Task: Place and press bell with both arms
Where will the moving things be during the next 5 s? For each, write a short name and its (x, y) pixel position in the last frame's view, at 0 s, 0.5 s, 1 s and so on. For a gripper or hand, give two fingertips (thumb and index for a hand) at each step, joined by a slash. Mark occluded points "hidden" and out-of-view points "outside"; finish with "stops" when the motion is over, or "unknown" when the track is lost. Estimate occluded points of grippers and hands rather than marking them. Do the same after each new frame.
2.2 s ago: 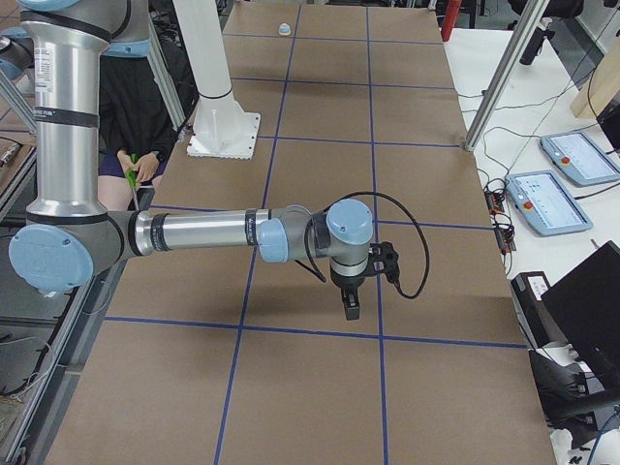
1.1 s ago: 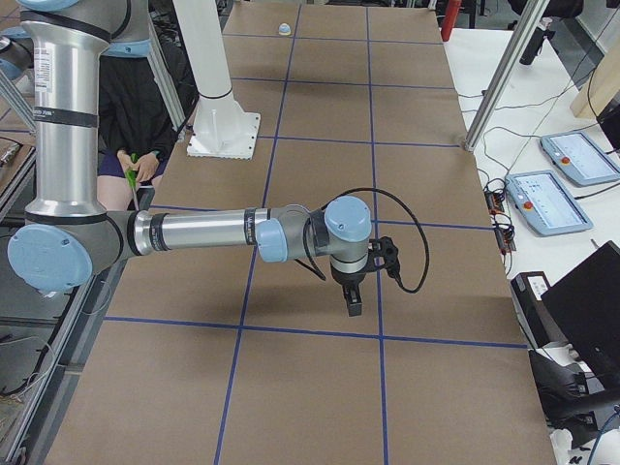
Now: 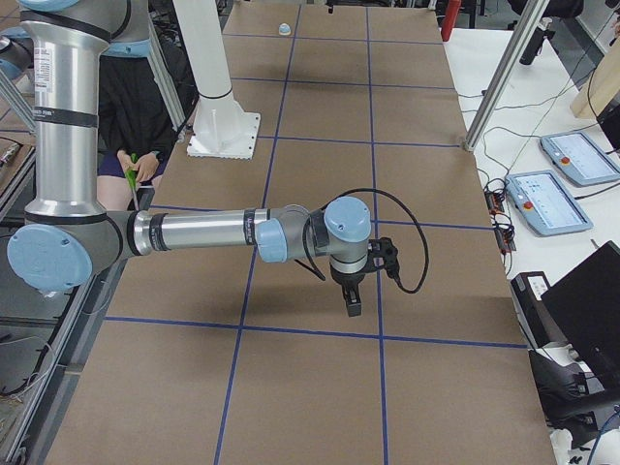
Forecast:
robot's left gripper: (335, 8)/(330, 16) (314, 23)/(309, 31) (296, 24)/(291, 32) (290, 26)/(284, 33) (288, 27)/(282, 34) (286, 28)/(280, 35) stops

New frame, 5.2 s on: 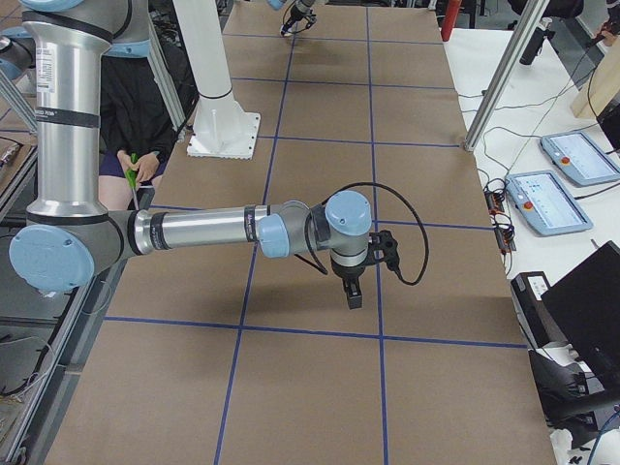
small blue and white bell: (286, 31) (294, 34) (302, 37) (312, 45) (326, 66) (339, 87) (343, 107) (347, 126) (349, 138) stops
hand on the left: (133, 165)/(131, 174) (132, 165)/(130, 175) (132, 165)/(130, 175) (132, 166)/(130, 175) (132, 166)/(130, 175) (132, 165)/(130, 175) (133, 160)/(129, 170) (135, 155)/(129, 166) (126, 113)/(124, 120) (112, 60)/(118, 62) outside
robot's left gripper: (285, 33)/(281, 38) (288, 33)/(282, 37) (294, 33)/(288, 38) (312, 43)/(307, 49) (329, 57)/(325, 64) (338, 89)/(337, 98) (349, 121)/(350, 130) (349, 132)/(350, 142) (347, 134)/(348, 144) (353, 127)/(354, 140) (378, 99)/(380, 109)
robot's right gripper: (345, 271)/(353, 303) (345, 271)/(353, 303) (345, 271)/(353, 303) (345, 270)/(353, 302) (348, 268)/(357, 299) (354, 262)/(364, 292) (356, 257)/(367, 288) (356, 257)/(367, 287) (356, 257)/(367, 287) (358, 254)/(369, 283) (367, 239)/(380, 267)

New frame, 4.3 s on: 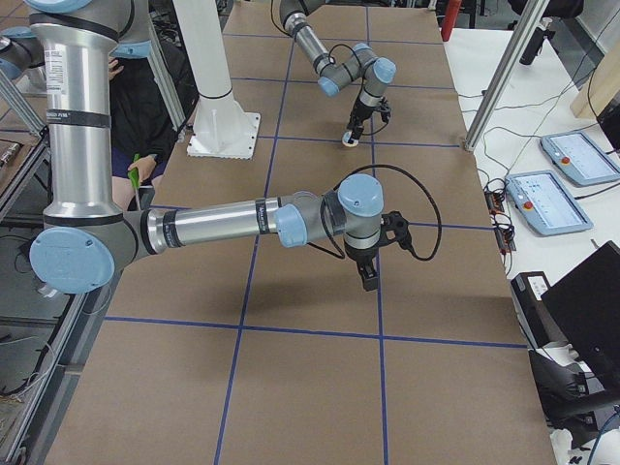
hand on the left: (112, 60)/(118, 62) outside outside outside (90, 55)/(100, 55) (85, 48)/(95, 48) (79, 42)/(89, 46) (69, 39)/(73, 34) (64, 35)/(66, 28) (60, 31)/(61, 23) (60, 29)/(59, 20)
robot's left gripper: (348, 131)/(349, 144) (369, 111)/(371, 123) (387, 81)/(388, 90) (381, 46)/(376, 57) (368, 10)/(360, 21) outside/(342, 5) outside/(328, 0) stops
robot's right gripper: (357, 255)/(368, 285) (363, 246)/(375, 275) (376, 221)/(390, 246) (382, 186)/(395, 209) (378, 149)/(386, 171) (367, 118)/(373, 137) (362, 100)/(366, 116) (360, 110)/(362, 116) (356, 127)/(356, 127) (353, 132)/(353, 132) (352, 134)/(352, 134)

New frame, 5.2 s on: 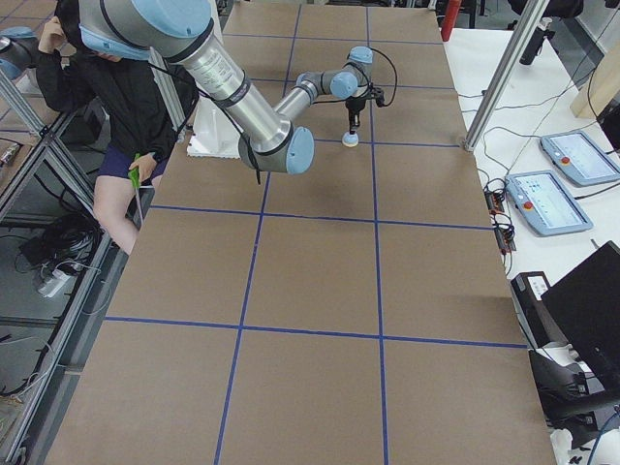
robot's right gripper: (351, 134)/(351, 134) (351, 134)/(351, 134) (355, 128)/(355, 128) (371, 124)/(373, 131) (398, 148)/(405, 165) (414, 208)/(428, 232) (396, 272)/(409, 304) (377, 277)/(385, 311) (360, 272)/(365, 306) stops

